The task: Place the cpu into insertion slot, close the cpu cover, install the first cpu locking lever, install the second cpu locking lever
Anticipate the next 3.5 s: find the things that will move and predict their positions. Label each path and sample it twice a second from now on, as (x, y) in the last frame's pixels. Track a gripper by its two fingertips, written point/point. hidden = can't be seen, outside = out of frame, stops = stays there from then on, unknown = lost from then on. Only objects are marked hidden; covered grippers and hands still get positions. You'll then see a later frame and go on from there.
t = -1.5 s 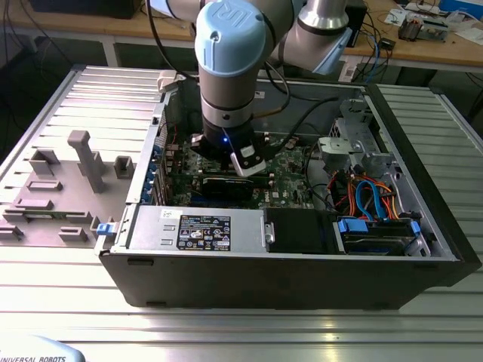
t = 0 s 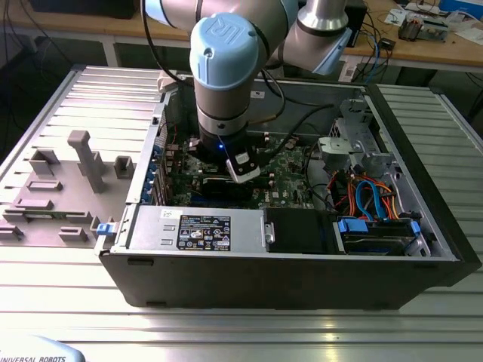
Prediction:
gripper: (223, 171)/(223, 171) (223, 170)/(223, 170) (223, 169)/(223, 169) (222, 169)/(222, 169) (221, 169)/(221, 169) (221, 166)/(220, 166) (221, 162)/(220, 162) (221, 161)/(220, 161)

